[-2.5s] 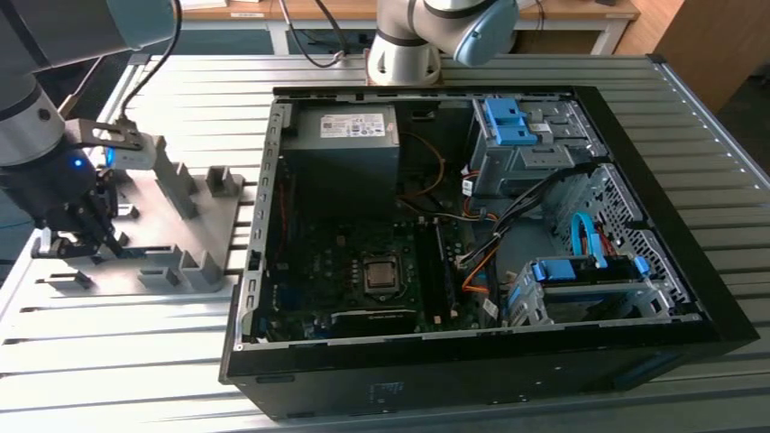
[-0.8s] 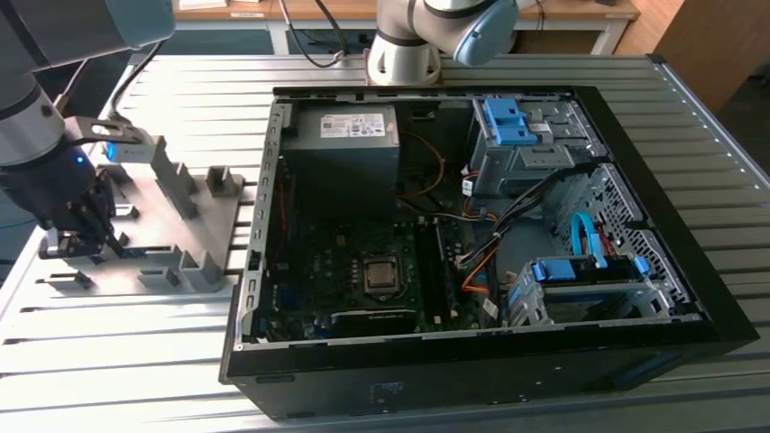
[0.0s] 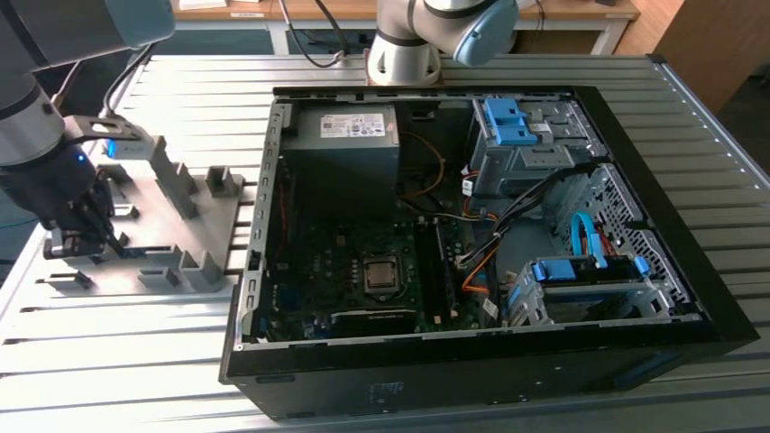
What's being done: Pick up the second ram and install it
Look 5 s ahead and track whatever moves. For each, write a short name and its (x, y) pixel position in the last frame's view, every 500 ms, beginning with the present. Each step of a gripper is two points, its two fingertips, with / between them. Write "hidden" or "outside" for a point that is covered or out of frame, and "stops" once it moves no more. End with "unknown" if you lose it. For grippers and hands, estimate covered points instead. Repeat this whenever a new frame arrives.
gripper: (115, 258)/(115, 258) (115, 257)/(115, 257) (115, 257)/(115, 257) (116, 255)/(116, 255) (118, 249)/(118, 249) (119, 247)/(119, 247) (119, 251)/(119, 251) (118, 251)/(118, 251) (118, 251)/(118, 252) (121, 245)/(115, 258) (122, 243)/(114, 260)

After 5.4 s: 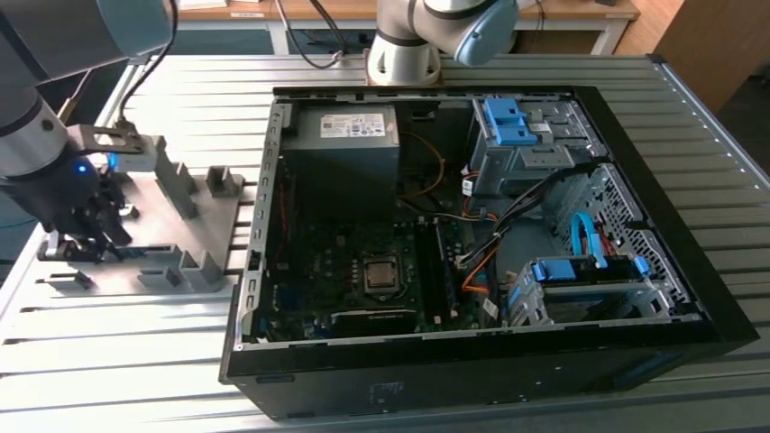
gripper: (123, 245)/(116, 262) (125, 246)/(119, 263) (127, 248)/(121, 265) (127, 248)/(121, 265) (126, 252)/(123, 262) (125, 256)/(124, 258) (125, 256)/(124, 258) (125, 256)/(124, 258) (125, 255)/(124, 258) (119, 249)/(118, 251) (115, 244)/(114, 247)

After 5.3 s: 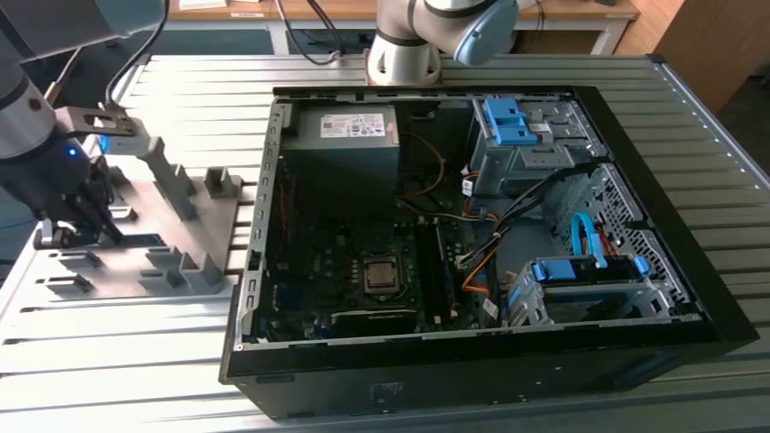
RAM stick: (106, 243) (104, 240) (101, 237) (99, 234) (97, 232) (96, 229) (94, 227) (92, 225) (90, 223) stops
gripper: (113, 242)/(112, 245) (110, 239)/(109, 242) (107, 236)/(106, 239) (105, 234)/(104, 237) (103, 232)/(102, 234) (102, 230)/(101, 232) (100, 228)/(98, 230) (97, 225)/(96, 228) (96, 224)/(95, 226) stops

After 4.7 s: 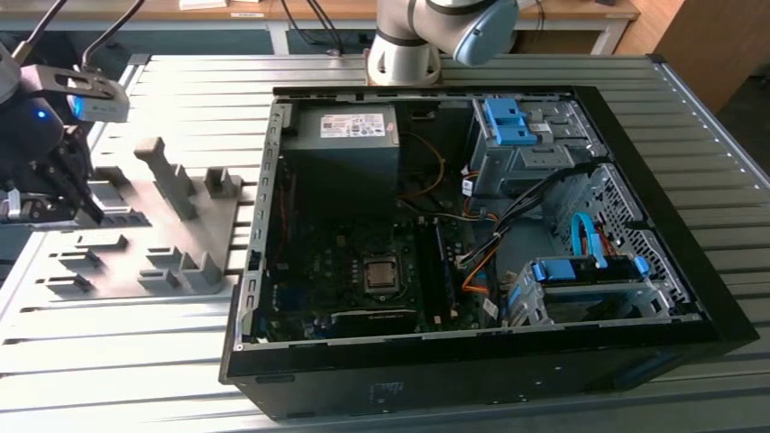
RAM stick: (88, 221) (87, 220) (86, 218) (83, 216) (81, 213) (78, 211) (75, 208) (72, 205) (69, 203) (67, 200) (65, 197)
gripper: (94, 222)/(93, 224) (93, 220)/(91, 223) (91, 218)/(90, 221) (88, 215)/(87, 218) (86, 213)/(84, 215) (83, 210)/(82, 213) (81, 208)/(80, 211) (79, 206)/(78, 208) (76, 203)/(75, 205) (73, 199)/(72, 202) (71, 197)/(70, 200)

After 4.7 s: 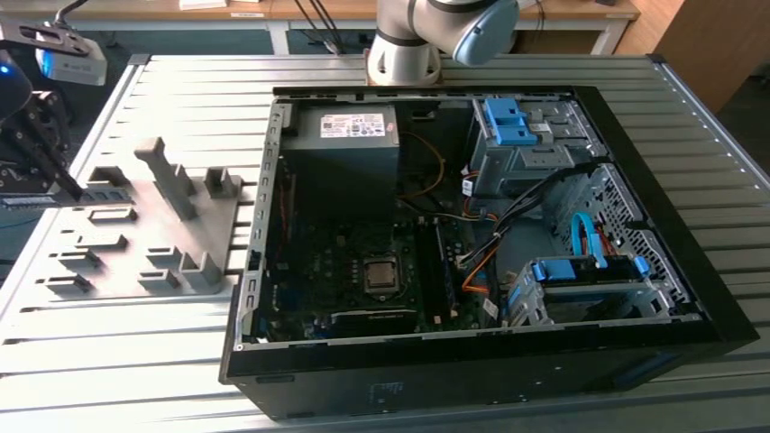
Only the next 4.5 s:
RAM stick: (66, 198) (64, 196) (61, 193) (57, 189) (52, 185) (47, 179) (42, 174) (37, 168) (32, 163) (30, 161)
gripper: (73, 198)/(71, 201) (70, 196)/(69, 199) (67, 193)/(66, 196) (64, 189)/(63, 192) (60, 185)/(59, 188) (56, 180)/(54, 183) (50, 174)/(48, 177) (45, 168)/(43, 171) (41, 164)/(39, 167) (37, 160)/(36, 163)

